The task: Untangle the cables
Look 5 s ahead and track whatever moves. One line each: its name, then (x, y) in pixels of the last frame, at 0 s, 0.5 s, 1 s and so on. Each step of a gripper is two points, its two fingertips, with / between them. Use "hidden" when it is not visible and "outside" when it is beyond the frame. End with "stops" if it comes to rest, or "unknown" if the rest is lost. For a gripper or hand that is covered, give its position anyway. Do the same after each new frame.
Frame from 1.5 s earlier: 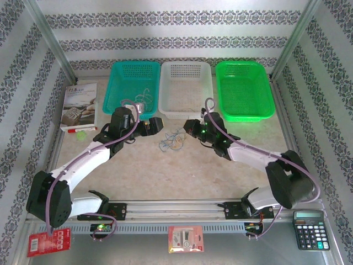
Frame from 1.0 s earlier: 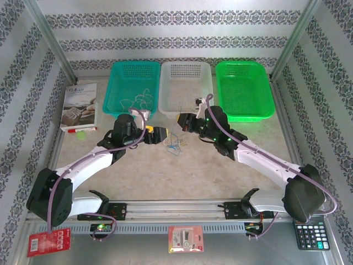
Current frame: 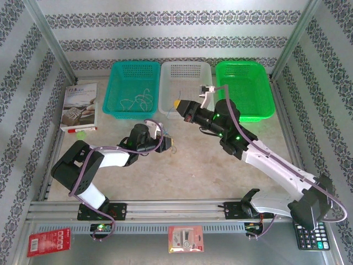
blue cable: (170, 118) (182, 105) (194, 93) (202, 83) (195, 79) (194, 69) (186, 82) (189, 87) (185, 97) stops
blue cable: (165, 141) (165, 142) (164, 143) (163, 143) (165, 145) (168, 151) stops
robot's left gripper: (168, 139)/(172, 141) (167, 144)/(169, 145) (167, 142)/(169, 143) (166, 145)/(168, 145) (165, 141)/(169, 142) (162, 136)/(171, 139) (159, 135)/(170, 138) (155, 132)/(168, 135) (149, 133)/(164, 135) (144, 138)/(160, 138) (145, 139)/(161, 139)
robot's right gripper: (175, 103)/(175, 103) (186, 85)/(186, 85) (199, 76)/(199, 76) (219, 49)/(219, 49) (212, 41)/(212, 41) (201, 48)/(202, 49) (199, 51)/(199, 51) (192, 68)/(197, 71) (186, 78)/(196, 80) (179, 140)/(186, 140) (179, 149)/(184, 149)

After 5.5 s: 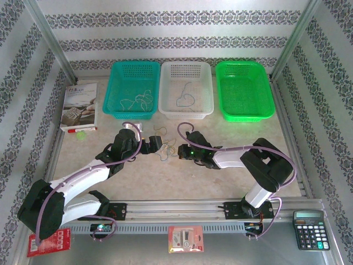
blue cable: (168, 151) (167, 137) (166, 130) (165, 120) (171, 108) (178, 97) (176, 93) (168, 94) (160, 94) (156, 85) (171, 68)
yellow cable: (166, 150) (166, 149) (166, 149) (166, 149) (167, 148) (169, 148) (168, 147) (165, 147) (164, 148) (163, 150) (157, 149)
white cable: (163, 147) (164, 145) (165, 145) (166, 146) (171, 147) (177, 148) (176, 146) (169, 143) (163, 142) (162, 146) (160, 145)
robot's left gripper: (145, 139)/(161, 139) (148, 140)/(163, 142) (153, 129)/(168, 135) (164, 131)/(173, 134) (167, 135)/(170, 136) (167, 137)/(170, 138) (164, 134)/(174, 137) (157, 132)/(168, 137) (155, 132)/(168, 138) (159, 133)/(165, 134) (160, 134)/(164, 135)
robot's right gripper: (179, 151)/(179, 151) (179, 126)/(180, 126) (178, 116)/(178, 116) (174, 100)/(174, 100) (179, 64)/(179, 64) (191, 39)/(191, 39) (182, 45)/(182, 45) (174, 48)/(174, 48) (169, 52)/(169, 52) (159, 48)/(159, 48) (184, 14)/(184, 13)

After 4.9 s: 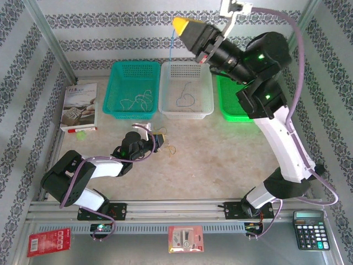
blue cable: (169, 71) (177, 57) (181, 51) (179, 55) (173, 83) (174, 96) stops
robot's left gripper: (160, 135)/(163, 135) (159, 136)/(163, 137) (155, 133)/(168, 136) (150, 130)/(164, 133) (142, 129)/(157, 130) (142, 131)/(158, 131) (137, 138)/(154, 137) (129, 141)/(147, 137) (128, 143)/(144, 138) (116, 143)/(133, 135) (114, 143)/(130, 135)
robot's right gripper: (175, 21)/(175, 21) outside outside outside (190, 61)/(190, 61) (182, 80)/(193, 82) (174, 104)/(182, 104) (163, 132)/(168, 131) (157, 130)/(163, 129) (157, 130)/(160, 129) (159, 125)/(159, 125)

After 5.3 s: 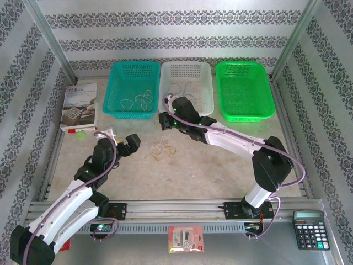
yellow cable: (159, 125) (161, 124) (174, 107) (225, 97) (235, 99) (234, 103) (233, 108) stops
robot's left gripper: (120, 141)/(136, 136) (146, 132)/(161, 134) (159, 127)/(166, 128) (154, 125)/(166, 128) (148, 126)/(162, 129) (141, 135)/(156, 134) (136, 145)/(152, 141) (138, 147)/(151, 142) (134, 153)/(147, 145) (119, 139)/(132, 127) (110, 134)/(120, 121)
robot's right gripper: (160, 116)/(160, 116) (162, 115)/(162, 115) (171, 104)/(171, 104) (235, 79)/(236, 80) (238, 89)/(242, 94) (209, 87)/(215, 91) (173, 140)/(181, 140) (166, 145)/(173, 145) (162, 148)/(169, 146) (148, 156)/(155, 148) (146, 159)/(150, 150)

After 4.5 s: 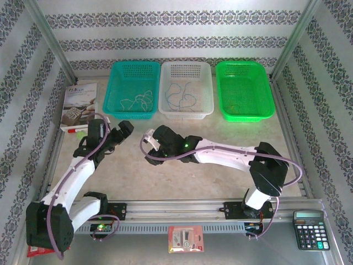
yellow cable: hidden hidden hidden hidden (158, 152) (161, 149) (163, 144) (163, 143) (163, 139) (165, 128) (183, 111)
white cable: hidden hidden hidden hidden hidden (161, 153) (161, 149) (161, 147) (162, 143) (162, 138) (164, 139)
robot's left gripper: (119, 138)/(131, 127) (110, 133)/(120, 121) (109, 132)/(118, 119) (109, 130)/(118, 117) (110, 131)/(119, 118) (118, 143)/(126, 131) (138, 154)/(151, 148) (148, 151)/(159, 148) (157, 148)/(159, 148) stops
robot's right gripper: (148, 156)/(155, 148) (145, 159)/(150, 150) (145, 160)/(148, 151) (145, 162)/(147, 154) (145, 157)/(145, 156) (154, 139)/(154, 139) (159, 130)/(159, 130) (159, 131)/(159, 131) (158, 127)/(158, 127) (169, 113)/(169, 113) (196, 94)/(197, 94)

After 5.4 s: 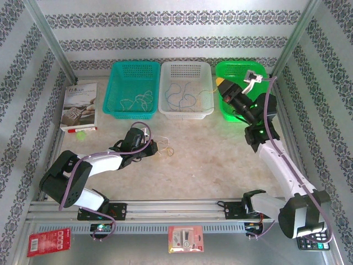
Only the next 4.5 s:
yellow cable: (207, 99) (217, 102) (228, 105) (237, 108) stops
white cable: (162, 144) (161, 143) (161, 142) (160, 142) (159, 138) (159, 134) (157, 129) (167, 107) (136, 73) (132, 84)
robot's left gripper: (157, 147)/(157, 147) (158, 146)/(158, 146) (159, 146)/(159, 146) (157, 145)/(157, 145) (158, 141)/(158, 141) (160, 139)/(161, 139) (165, 120)/(165, 120) (166, 99)/(166, 99) (134, 66)/(134, 66) (127, 76)/(128, 75)
robot's right gripper: (217, 80)/(217, 80) (243, 78)/(243, 78) (242, 75)/(249, 84) (190, 113)/(199, 115) (166, 139)/(174, 139) (164, 136)/(166, 136) (164, 134)/(165, 134) (165, 137)/(168, 137) (168, 142)/(172, 143) (171, 142)/(176, 142)

